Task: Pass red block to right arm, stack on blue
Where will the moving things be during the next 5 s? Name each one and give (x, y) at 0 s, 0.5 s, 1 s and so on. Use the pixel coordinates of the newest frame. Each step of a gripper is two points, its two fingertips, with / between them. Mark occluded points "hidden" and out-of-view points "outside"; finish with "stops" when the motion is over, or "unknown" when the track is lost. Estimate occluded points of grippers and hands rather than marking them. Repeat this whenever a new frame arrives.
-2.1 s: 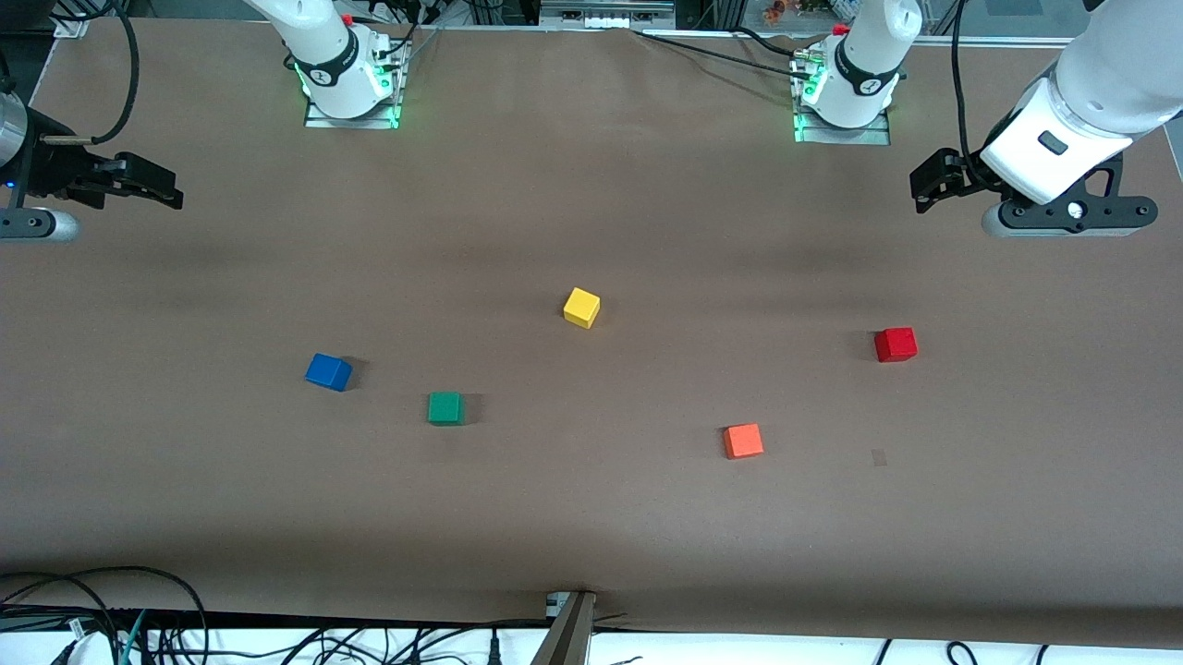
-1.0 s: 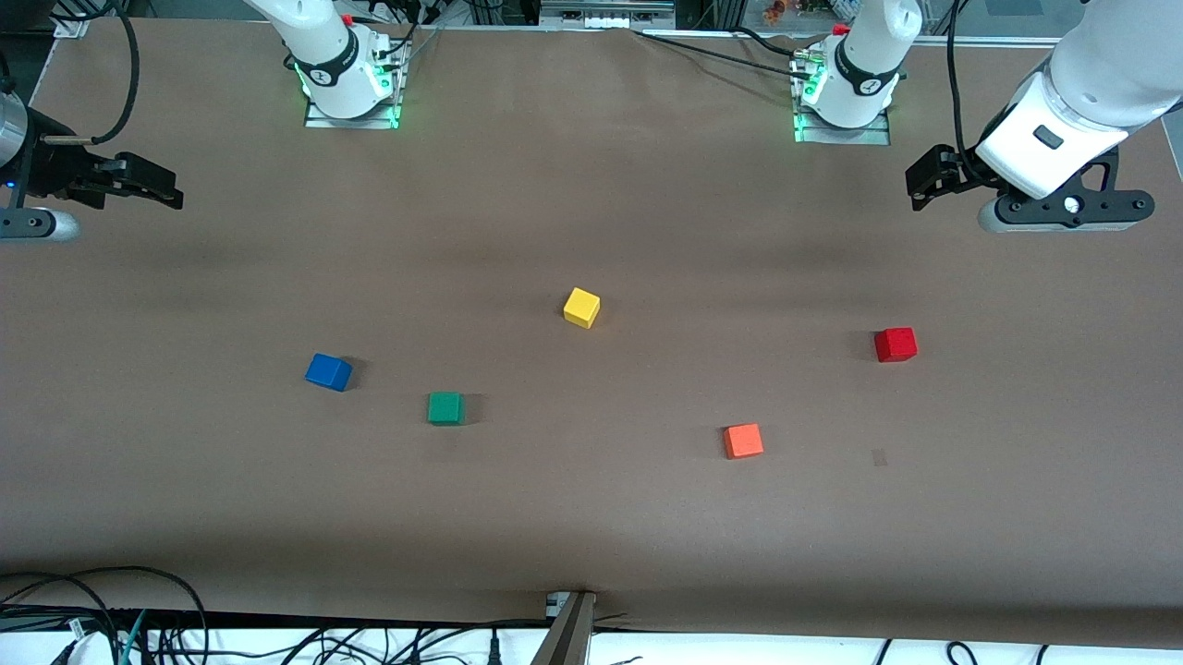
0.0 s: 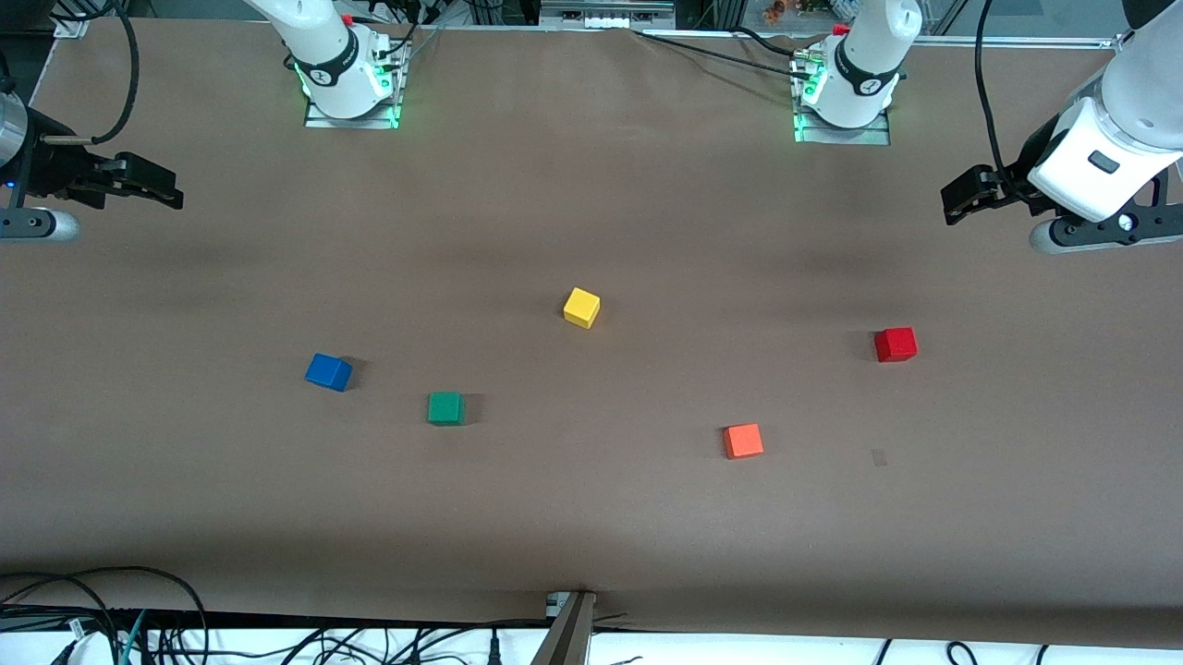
red block: (895, 344) (895, 344) (895, 344) (895, 344) (895, 344) (895, 344) (895, 344) (895, 344) (895, 344) (882, 342) (858, 339)
robot's left gripper: (949, 216)/(1027, 208) (951, 224)/(1028, 216) (963, 250)/(1036, 239) (961, 275)/(1032, 264) (973, 281)/(1046, 280) (976, 297)/(1042, 301) (925, 328)/(981, 330) (893, 341)/(943, 343) (879, 352)/(927, 354) (886, 352)/(914, 356) (893, 343)/(922, 353)

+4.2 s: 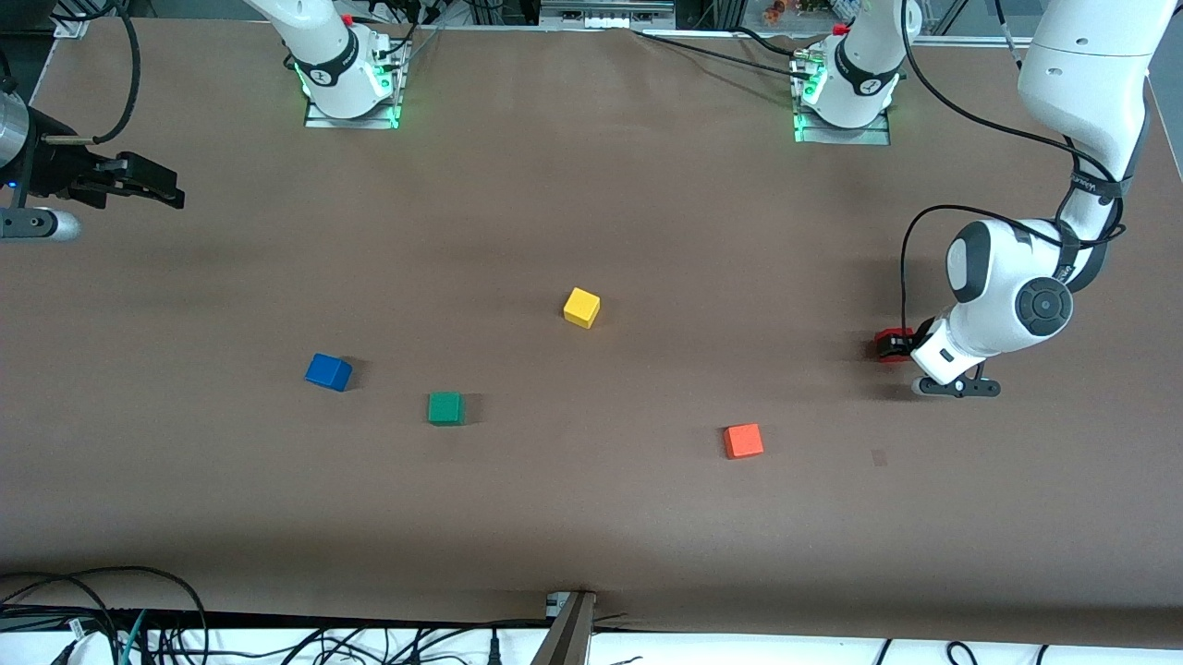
red block: (895, 344) (870, 341) (846, 338) (782, 322) (635, 279) (489, 236) (459, 228) (432, 221) (405, 214) stops
robot's left gripper: (881, 353)/(921, 355) (891, 352)/(919, 358) (871, 339)/(899, 354) (779, 324)/(797, 349) (646, 278)/(654, 311) (481, 217)/(484, 258) (395, 177)/(397, 224) (396, 189)/(399, 234) stops
robot's right gripper: (107, 201)/(179, 202) (108, 201)/(179, 202) (108, 201)/(180, 201) (108, 201)/(180, 201) (121, 201)/(188, 200) (164, 199)/(221, 193) (242, 188)/(280, 175) (278, 191)/(284, 182) (316, 213)/(297, 223) (357, 214)/(336, 231) (396, 206)/(380, 224)

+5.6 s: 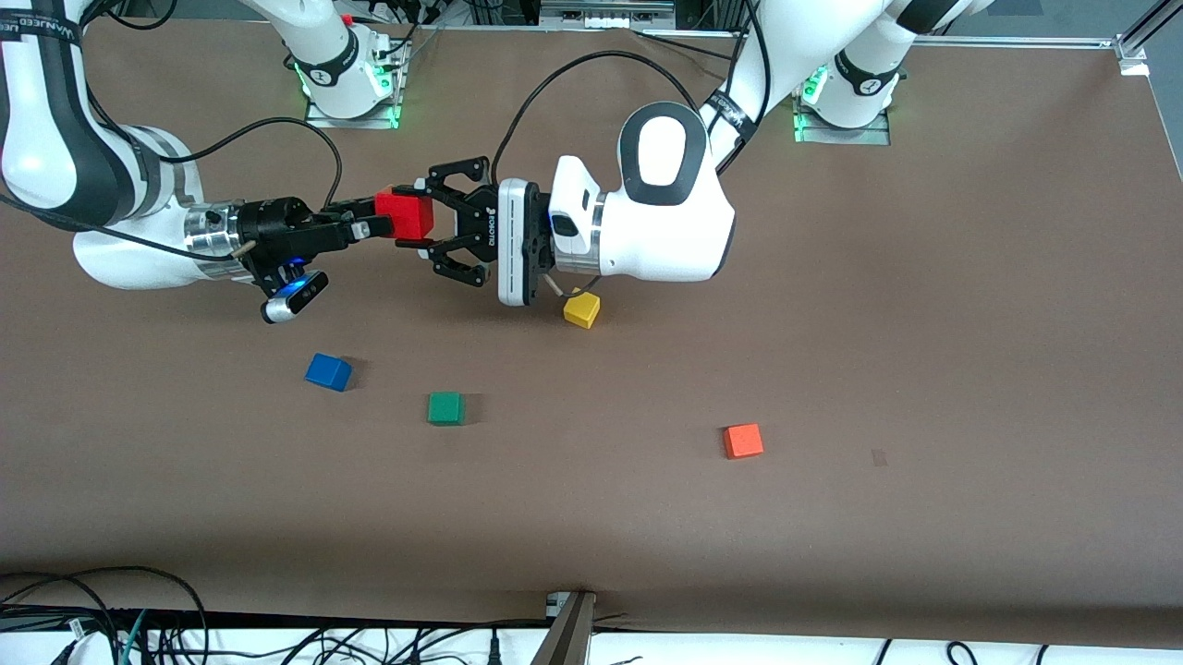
red block: (405, 214) (404, 214) (403, 213) (404, 214) (409, 238) (415, 272) (366, 321) (302, 354) (308, 362) stops
robot's left gripper: (395, 192)/(398, 237) (395, 191)/(397, 236) (400, 188)/(405, 249) (478, 253)/(486, 331) (650, 279)/(647, 357) (907, 247)/(907, 320) (1036, 232)/(1057, 294) (1066, 213)/(1127, 258) (1066, 198)/(1140, 236) (1059, 164)/(1142, 198) (992, 168)/(1073, 186)
robot's right gripper: (412, 205)/(395, 223) (416, 204)/(405, 215) (416, 204)/(405, 214) (414, 205)/(406, 213) (402, 238)/(411, 244) (406, 273)/(433, 273) (348, 321)/(380, 318) (283, 357)/(314, 350) (293, 362)/(323, 354) stops

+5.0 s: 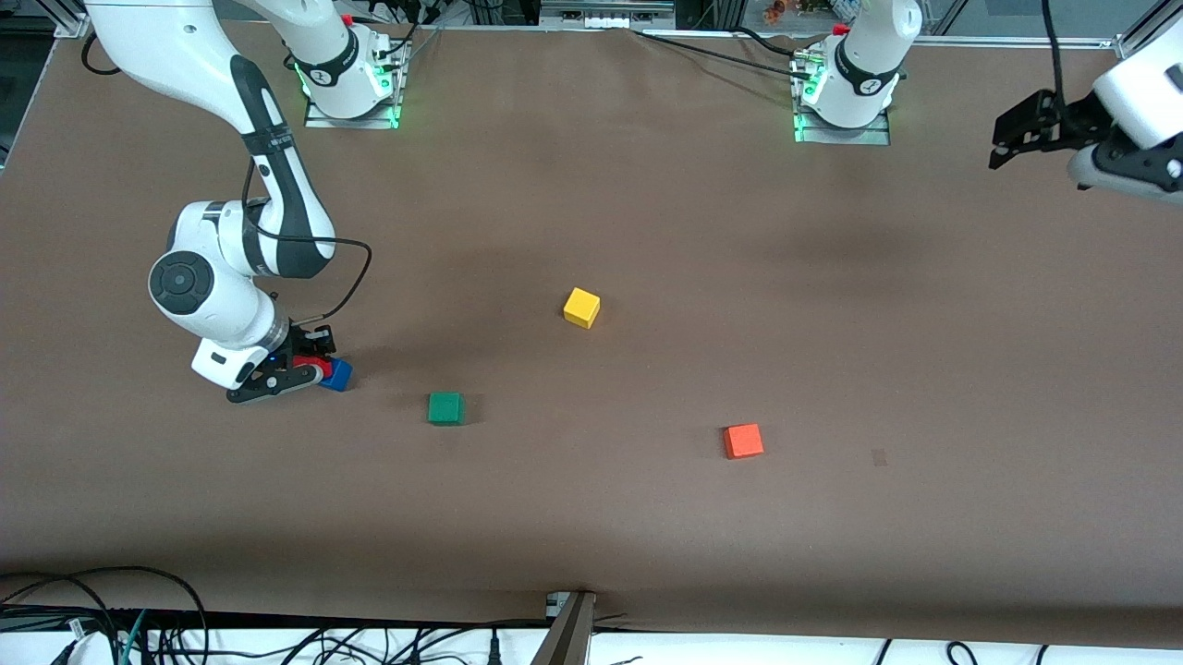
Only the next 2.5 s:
robot's left gripper: (994, 163)/(1076, 183) (964, 215)/(1035, 229) (961, 220)/(1034, 233) (968, 225)/(1043, 237) (976, 227)/(1052, 234) (987, 224)/(1065, 230)
robot's right gripper: (292, 367)/(322, 359) (279, 374)/(331, 359) (224, 325)/(282, 317) (133, 213)/(199, 210) (121, 193)/(193, 196) (73, 200)/(144, 208)

